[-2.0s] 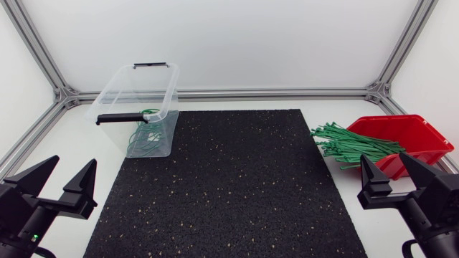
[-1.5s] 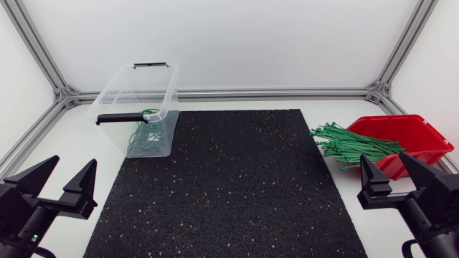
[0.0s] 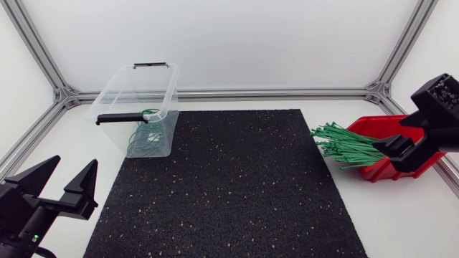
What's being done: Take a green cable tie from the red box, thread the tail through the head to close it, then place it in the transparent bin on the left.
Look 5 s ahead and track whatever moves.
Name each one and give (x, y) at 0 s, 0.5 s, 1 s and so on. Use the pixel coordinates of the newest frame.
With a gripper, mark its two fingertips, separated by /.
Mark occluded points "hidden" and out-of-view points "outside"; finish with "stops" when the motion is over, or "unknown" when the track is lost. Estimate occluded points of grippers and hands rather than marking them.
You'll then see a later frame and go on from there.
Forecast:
green cable tie: (374, 163) (374, 163) (374, 163) (374, 163) (374, 163) (374, 163) (374, 163) (375, 163) (376, 163) (380, 165) (358, 173)
robot's left gripper: (61, 157)/(101, 161) (62, 157)/(101, 161) (63, 157)/(102, 162) (64, 157)/(103, 162) (66, 157)/(105, 162) (71, 157)/(109, 164) stops
robot's right gripper: (369, 146)/(399, 123) (357, 199)/(369, 171) (354, 197)/(361, 173) (348, 191)/(353, 171) (345, 190)/(348, 172) (348, 186)/(352, 167) (346, 184)/(349, 165) (345, 176)/(348, 161) (347, 172)/(348, 169) (353, 165)/(353, 165) (321, 179)/(321, 179)

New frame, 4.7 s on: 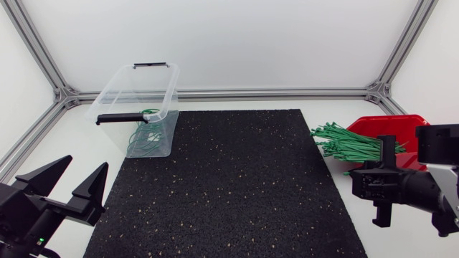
green cable tie: (382, 166) (341, 178) (301, 189) (276, 196) (277, 197) (278, 196) (279, 198) (280, 202) (282, 207) (283, 201) (283, 188)
robot's left gripper: (74, 157)/(111, 164) (77, 157)/(114, 165) (78, 157)/(115, 166) (79, 157)/(116, 166) (78, 157)/(116, 166) (88, 158)/(124, 170) (90, 158)/(126, 171) (91, 158)/(127, 172) stops
robot's right gripper: (348, 173)/(348, 173) (287, 179)/(287, 179) (233, 195)/(233, 195) (228, 204)/(229, 195) (243, 201)/(243, 188) (242, 202)/(242, 189) (241, 204)/(242, 192) (241, 204)/(242, 199) (243, 216)/(243, 216) (244, 205)/(244, 205) (245, 185)/(245, 185)

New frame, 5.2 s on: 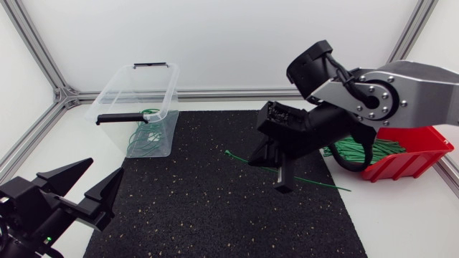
green cable tie: (287, 176) (285, 164) (281, 154) (271, 148) (260, 142) (256, 138) (255, 134) (252, 137) (249, 140) (249, 141) (251, 138)
robot's left gripper: (94, 159)/(126, 170) (106, 136)/(128, 143) (132, 124)/(147, 149) (168, 114)/(170, 148) (206, 119)/(210, 142) (215, 93)/(219, 108) (220, 86)/(223, 94) (231, 87)/(235, 93) (232, 84)/(235, 87) (235, 83)/(238, 84) (237, 84)/(240, 85)
robot's right gripper: (247, 167)/(247, 167) (250, 137)/(250, 137) (251, 131)/(251, 131) (244, 121)/(244, 121) (237, 115)/(237, 115) (240, 102)/(240, 102) (236, 101)/(236, 101) (231, 103)/(231, 103) (231, 104)/(231, 104) (232, 106)/(232, 106) (235, 101)/(235, 101)

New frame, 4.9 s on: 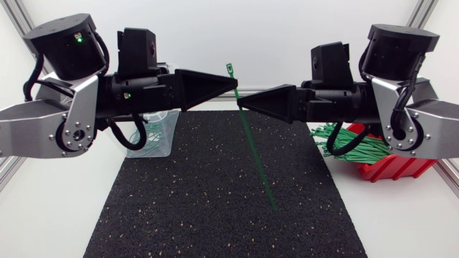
green cable tie: (251, 138) (252, 138) (252, 138) (251, 138) (246, 140) (241, 141) (235, 139) (230, 137) (217, 140) (199, 150) (199, 148)
robot's left gripper: (237, 84)/(239, 85) (238, 85)/(240, 86) (240, 87)/(241, 87) (241, 86)/(241, 86) (240, 88)/(240, 88) (239, 88)/(239, 88) (238, 87)/(238, 87) (231, 83)/(231, 83) (217, 93)/(217, 93) (203, 106)/(203, 106) (212, 103)/(212, 103)
robot's right gripper: (235, 102)/(235, 102) (235, 103)/(235, 103) (236, 102)/(236, 102) (235, 101)/(235, 101) (231, 104)/(231, 104) (229, 105)/(229, 105) (226, 107)/(229, 106) (217, 134)/(230, 122) (239, 142)/(254, 120) (256, 149)/(276, 117) (253, 170)/(271, 133)

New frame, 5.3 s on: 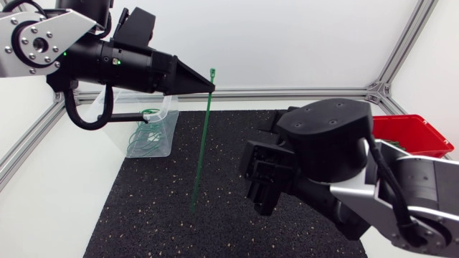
green cable tie: (203, 141) (202, 141) (200, 145) (197, 151) (195, 156) (194, 159) (193, 162) (191, 165) (193, 163) (196, 157) (200, 154)
robot's left gripper: (215, 91)/(215, 91) (214, 97)/(214, 97) (214, 92)/(214, 92) (213, 98)/(213, 98) (215, 105)/(215, 105) (215, 106)/(215, 106) (214, 109)/(214, 109) (215, 108)/(215, 108) (214, 111)/(214, 111) (209, 111)/(209, 111) (206, 114)/(206, 114)
robot's right gripper: (242, 167)/(255, 128) (227, 169)/(229, 134) (210, 177)/(204, 147) (198, 194)/(185, 168) (190, 199)/(179, 182) (180, 203)/(174, 195) (173, 205)/(169, 201) (171, 207)/(168, 204) (170, 206)/(169, 205) (170, 192)/(170, 192) (185, 175)/(185, 175)

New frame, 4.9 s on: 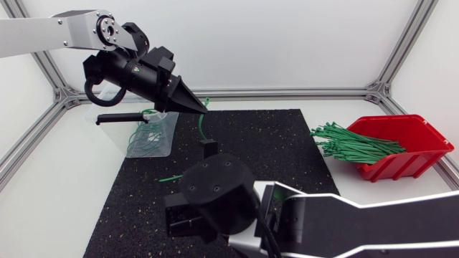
green cable tie: (199, 153) (207, 155) (209, 159) (205, 160) (205, 158) (206, 155) (206, 155) (207, 157) (213, 157) (217, 153) (218, 150)
robot's left gripper: (206, 114)/(206, 114) (205, 116)/(205, 116) (206, 123)/(206, 123) (196, 126)/(196, 126) (194, 116)/(194, 116) (192, 121)/(193, 122) (188, 116)/(188, 116) (187, 127)/(187, 127) (195, 129)/(195, 130) (201, 121)/(201, 121) (205, 121)/(206, 121)
robot's right gripper: (184, 173)/(184, 173) (196, 184)/(196, 184) (206, 192)/(206, 192) (197, 198)/(197, 198) (199, 184)/(199, 184) (205, 172)/(205, 172) (203, 175)/(203, 175) (202, 178)/(202, 178) (212, 169)/(212, 169) stops

